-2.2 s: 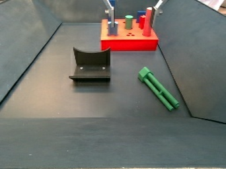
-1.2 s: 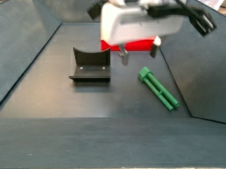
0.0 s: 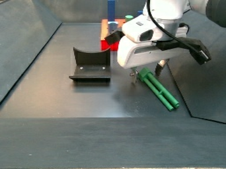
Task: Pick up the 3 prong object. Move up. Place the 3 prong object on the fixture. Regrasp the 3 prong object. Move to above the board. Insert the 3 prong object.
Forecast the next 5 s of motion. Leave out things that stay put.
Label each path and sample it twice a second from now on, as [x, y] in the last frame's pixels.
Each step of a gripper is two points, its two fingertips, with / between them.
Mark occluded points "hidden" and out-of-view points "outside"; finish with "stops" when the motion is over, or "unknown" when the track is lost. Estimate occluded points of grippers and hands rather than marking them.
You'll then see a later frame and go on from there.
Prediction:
green three-prong object: [158, 88] [159, 89] [159, 88] [161, 83] [165, 71] [170, 55] [170, 36] [156, 27] [135, 23] [117, 21] [105, 22]
gripper: [135, 81]/[155, 75] [141, 79]/[150, 77] [142, 79]/[151, 76] [142, 75]/[152, 73] [144, 64]/[154, 61] [147, 48]/[157, 46] [151, 27]/[163, 26] [136, 21]/[150, 21] [121, 17]/[135, 18] [109, 15]/[122, 17] [98, 13]/[111, 14]

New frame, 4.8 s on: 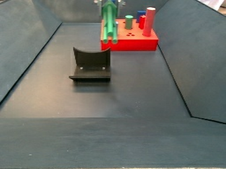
green three-prong object: [110, 21] [97, 23] [95, 25] [94, 26] [94, 36] [94, 51] [94, 53] stops
gripper: [102, 14]/[115, 15] [91, 12]/[104, 13] [86, 11]/[99, 11] [87, 10]/[99, 9] [88, 21]/[100, 21] [88, 36]/[99, 36] [88, 39]/[99, 39] [80, 34]/[105, 33] [77, 13]/[104, 13] outside outside

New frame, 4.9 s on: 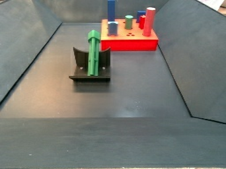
green three-prong object: [94, 53] [94, 53] [94, 53] [94, 53] [94, 53] [94, 53] [94, 53] [94, 53] [94, 53] [92, 52] [85, 32]
gripper: outside outside outside outside outside outside [74, 2]/outside [77, 26]/[104, 24] [79, 43]/[104, 42] [88, 49]/[98, 49] [82, 32]/[93, 31]

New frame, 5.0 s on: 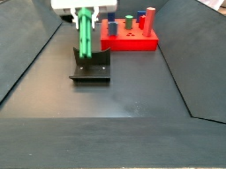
green three-prong object: [85, 32] [79, 10] hidden hidden hidden hidden hidden hidden [124, 0] [125, 3] [127, 8]
gripper: [82, 32]/[93, 31] [74, 9]/[87, 8] outside outside outside outside outside outside outside outside outside

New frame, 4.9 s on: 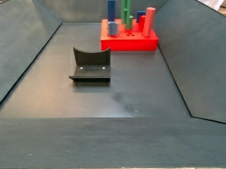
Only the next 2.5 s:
green three-prong object: [126, 7] [130, 12] [132, 15] [133, 17] stops
gripper: outside [124, 1]/outside [127, 6]/[131, 4] [127, 8]/[131, 6] [127, 7]/[131, 5] [124, 13]/[128, 10]

